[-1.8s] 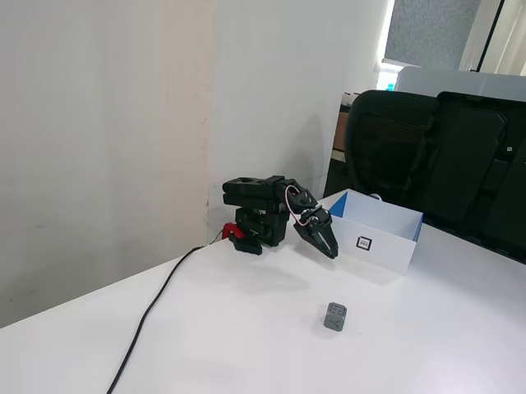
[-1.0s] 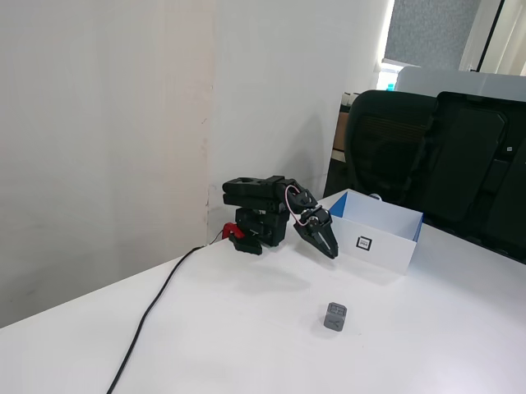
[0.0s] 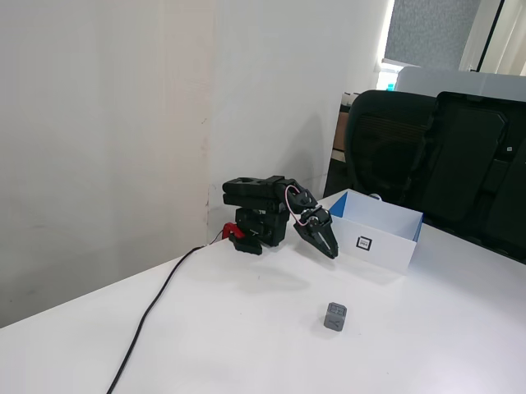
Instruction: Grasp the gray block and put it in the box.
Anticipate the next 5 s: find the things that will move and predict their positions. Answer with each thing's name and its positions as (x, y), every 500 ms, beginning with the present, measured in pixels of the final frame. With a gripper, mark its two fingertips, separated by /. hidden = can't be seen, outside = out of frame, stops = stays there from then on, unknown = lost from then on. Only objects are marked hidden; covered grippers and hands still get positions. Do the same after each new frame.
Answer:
black gripper: (333, 259)/(337, 255) (333, 258)/(337, 255) (333, 258)/(338, 255) (333, 258)/(337, 255) (327, 259)/(331, 256) (312, 259)/(316, 258) (305, 263)/(309, 267) (302, 268)/(307, 277) (309, 272)/(313, 287) (321, 278)/(324, 298) (329, 290)/(334, 313)

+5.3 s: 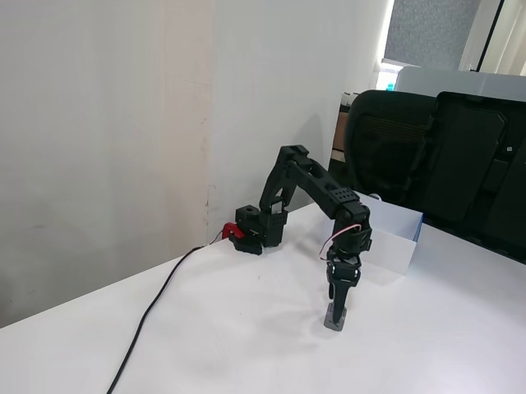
gray block: (335, 317) (334, 309) (335, 298) (343, 269) (353, 234) (361, 203) (365, 187) (378, 192) (379, 187) hidden hidden
black gripper: (331, 299)/(336, 323) (330, 305)/(334, 322) (331, 297)/(334, 311) (338, 269)/(346, 279) (347, 236)/(360, 242) (355, 207)/(372, 209) (358, 193)/(374, 192) (370, 196)/(388, 195) (371, 193)/(389, 191) (372, 193)/(386, 191) (373, 195)/(382, 194)

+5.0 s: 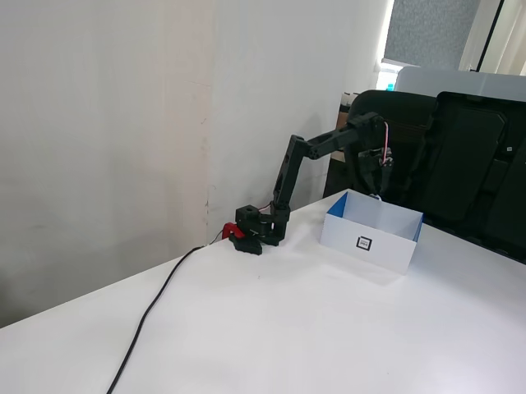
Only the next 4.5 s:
black gripper: (373, 195)/(382, 194) (380, 194)/(385, 193) (367, 210)/(372, 209) (342, 230)/(347, 230) (333, 250)/(338, 249) (336, 262)/(341, 260) (338, 262)/(342, 258) (340, 254)/(344, 250) stops

